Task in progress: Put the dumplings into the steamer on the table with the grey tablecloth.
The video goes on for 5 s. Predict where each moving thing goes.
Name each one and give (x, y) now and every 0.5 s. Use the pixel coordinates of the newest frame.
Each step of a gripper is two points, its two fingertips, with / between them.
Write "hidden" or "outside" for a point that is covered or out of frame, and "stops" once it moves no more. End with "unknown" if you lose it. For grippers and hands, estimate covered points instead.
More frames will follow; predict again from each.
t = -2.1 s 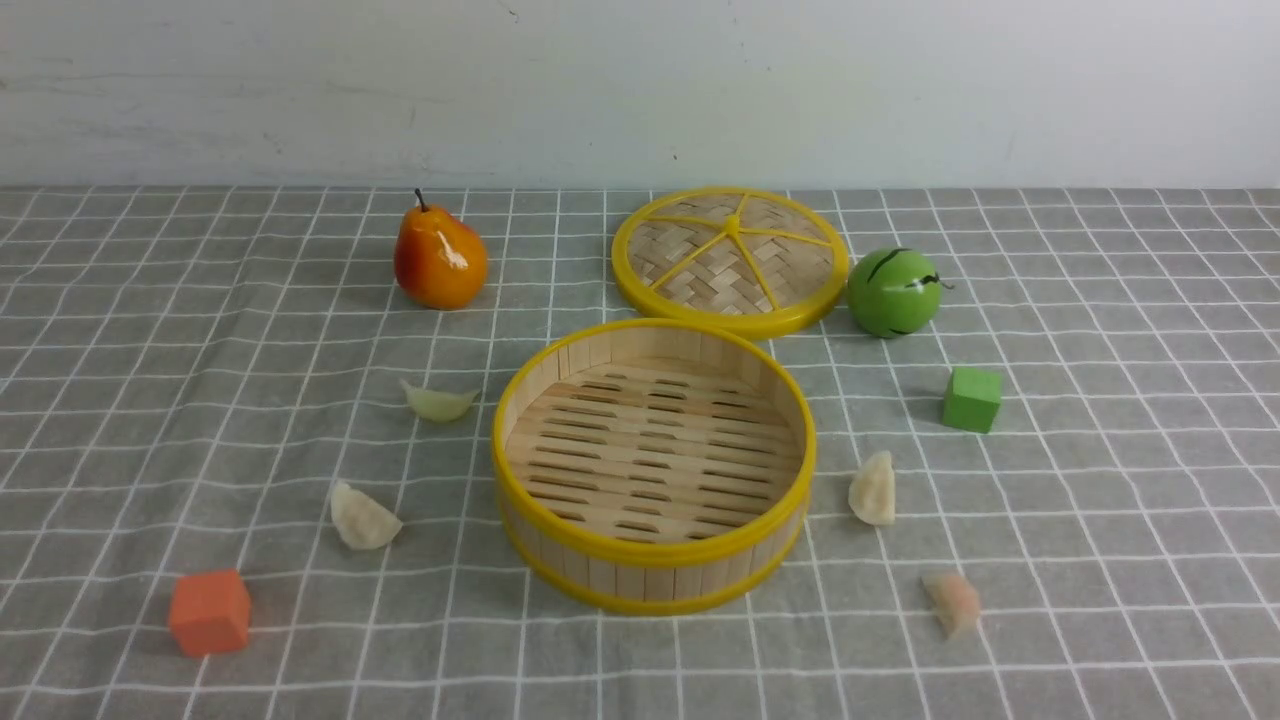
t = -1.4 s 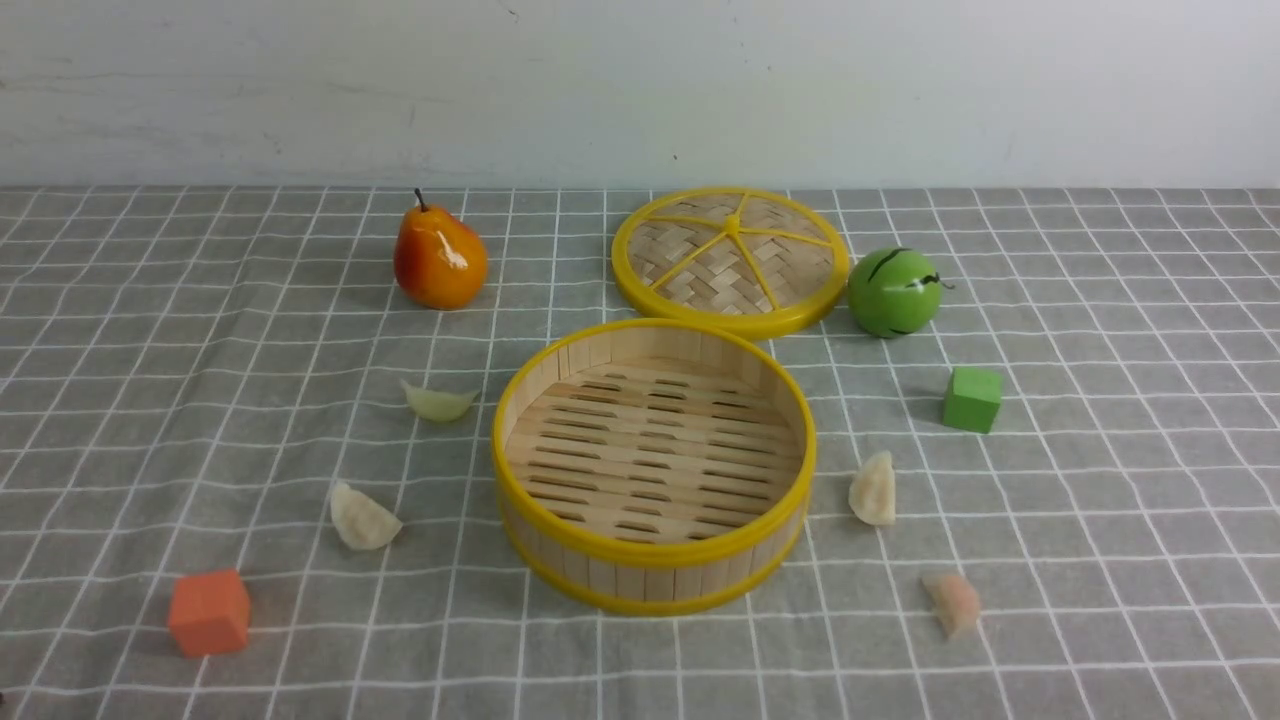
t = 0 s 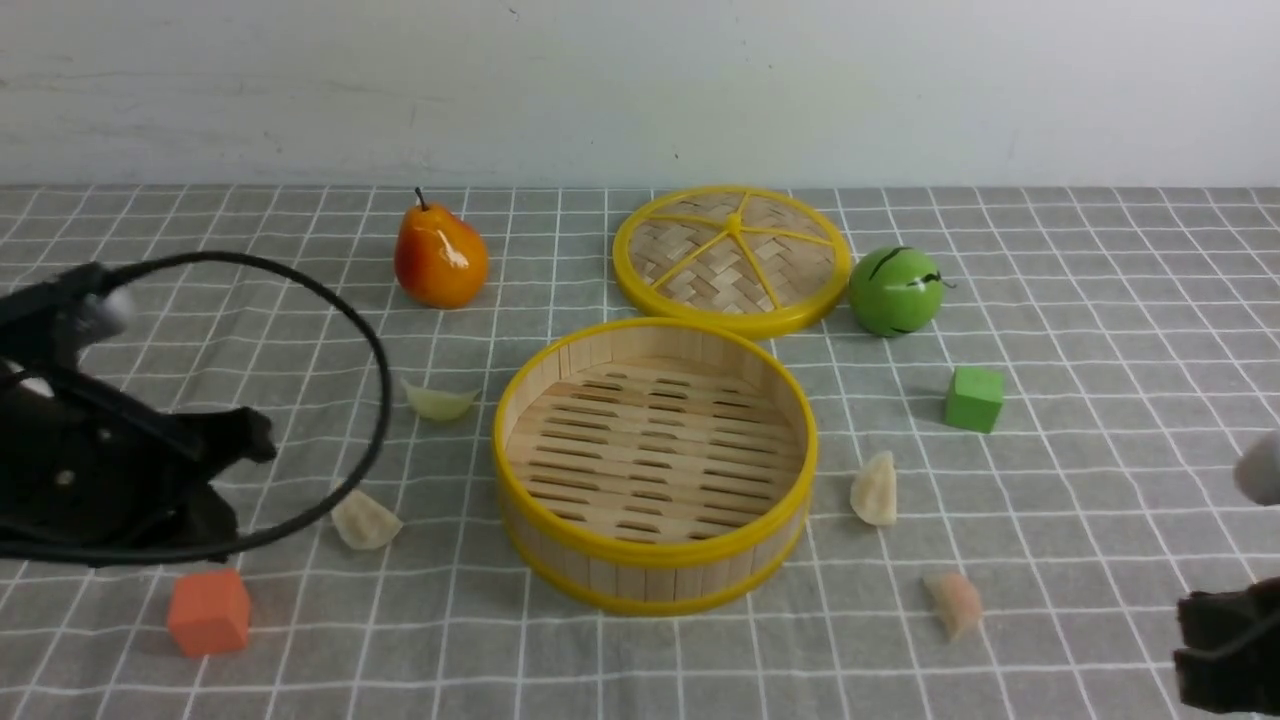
white dumpling: (364, 518) (368, 518) (360, 524) (481, 460) (579, 407) (584, 404) (584, 404) (584, 404) (584, 404) (584, 404) hidden
pale green dumpling: (438, 402) (438, 402) (438, 402) (438, 402) (438, 402) (438, 402) (438, 402) (432, 396) (457, 369) (543, 380) (584, 462)
robot's left gripper: (212, 522)/(220, 519) (351, 512)/(408, 496) (348, 533)/(393, 524) (442, 400)/(489, 389) (580, 423)/(621, 421) (503, 278)/(575, 281) (375, 395)/(442, 379) (427, 417)/(458, 408) (417, 380)/(451, 375) (555, 438)/(591, 439) (566, 459)/(639, 464)
robot's right gripper: (1197, 620)/(1201, 619) (1068, 675)/(1072, 673) (1054, 679)/(1059, 676) (1050, 671)/(1057, 667) (1048, 665)/(1056, 661) (1048, 659)/(1056, 655) (1048, 658)/(1057, 653) (1047, 658)/(1058, 652) (1047, 659)/(1059, 652) (1053, 658)/(1067, 650) (1054, 679)/(1068, 671)

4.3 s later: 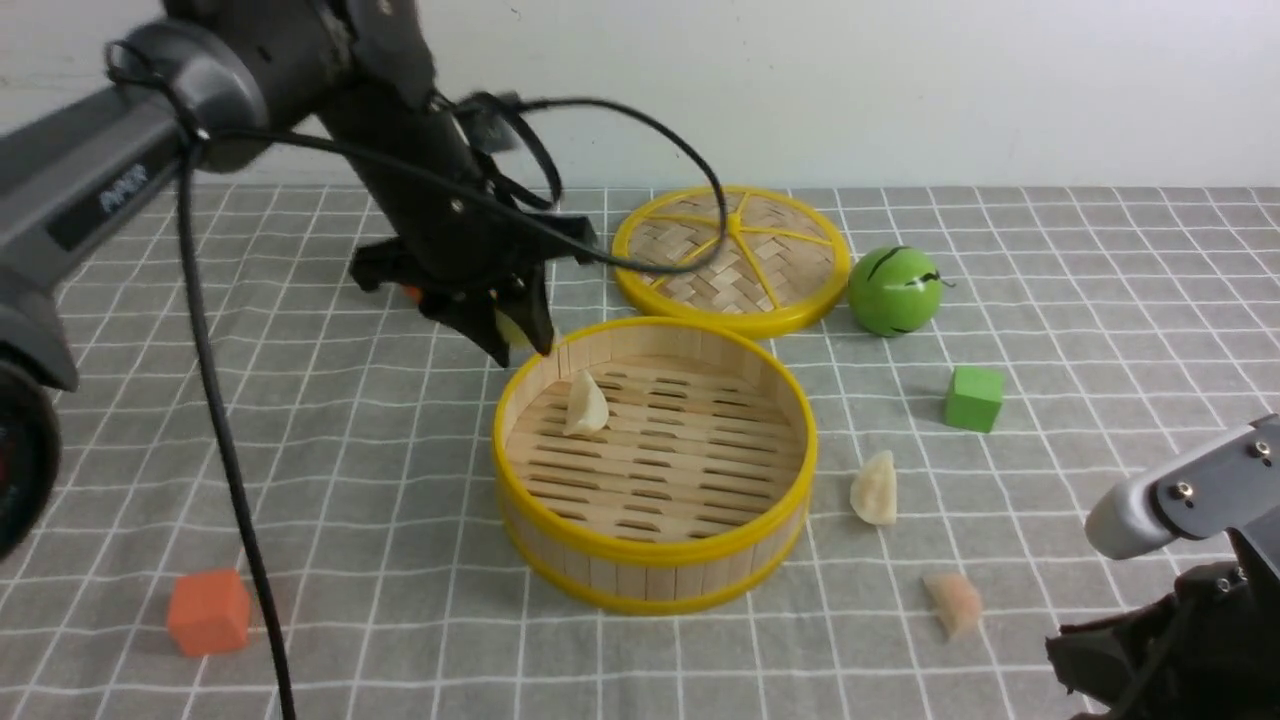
pale green dumpling: (512, 326) (590, 462) (574, 462) stops
white dumpling: (874, 490) (874, 490) (874, 490) (874, 490) (874, 490) (878, 480) (830, 381) (718, 396) (661, 405) stops
pink dumpling: (954, 602) (954, 602) (954, 602) (954, 602) (954, 602) (954, 602) (954, 602) (954, 602) (957, 604) (880, 511) (725, 426)
robot's left gripper: (514, 343)/(550, 338) (577, 478)/(631, 482) (547, 323)/(626, 324) (289, 242)/(352, 243) (44, 674)/(44, 674) (81, 685)/(81, 685) (86, 663)/(86, 663) (89, 665)/(89, 665) (97, 660)/(97, 660) stops
robot's right gripper: (1053, 658)/(1066, 651) (1053, 659)/(1067, 651) (1047, 692)/(1064, 683) (950, 611)/(1008, 596) (856, 465)/(913, 453) (862, 514)/(894, 511) (751, 352)/(783, 344) (639, 417)/(702, 394) (913, 450)/(980, 431) (933, 580)/(959, 572) (672, 447)/(698, 434)

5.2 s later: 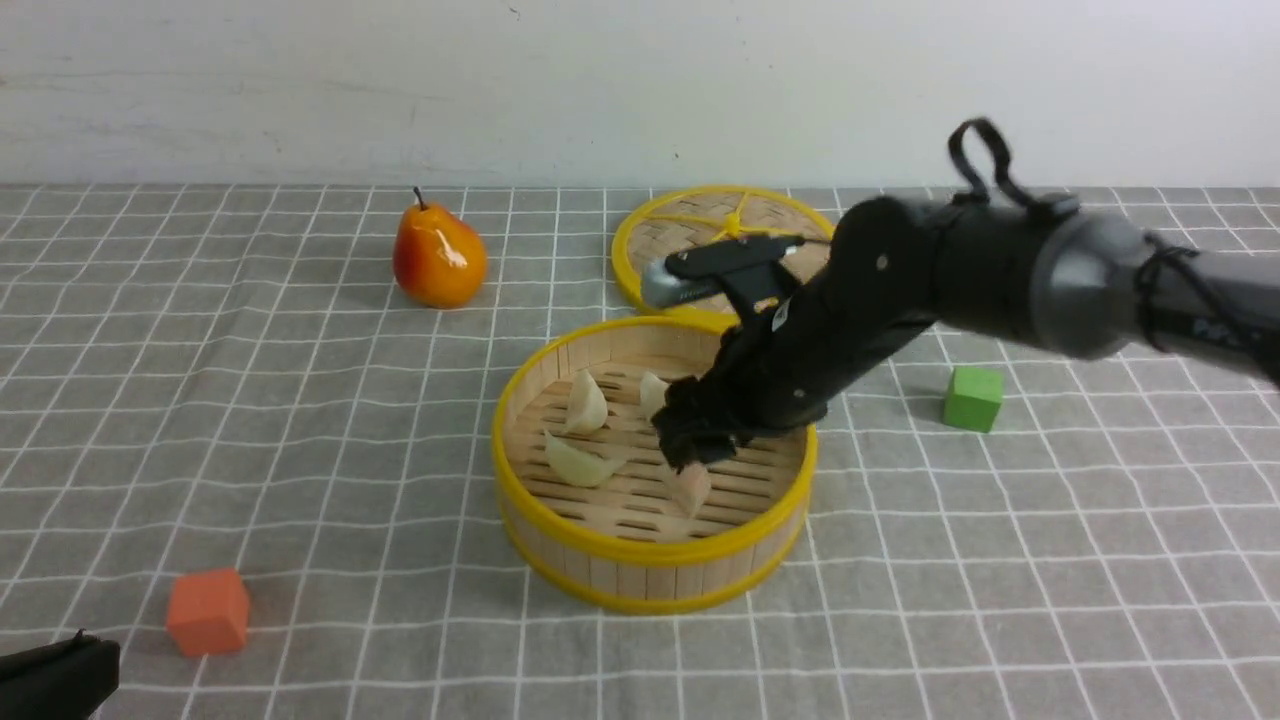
robot's left gripper: (96, 659)/(103, 662) (92, 659)/(100, 662) (90, 660)/(102, 664) (92, 668)/(107, 674) (91, 670)/(109, 676) (91, 670)/(110, 677) outside outside stops
robot's right gripper: (666, 456)/(724, 432) outside outside outside outside outside stops

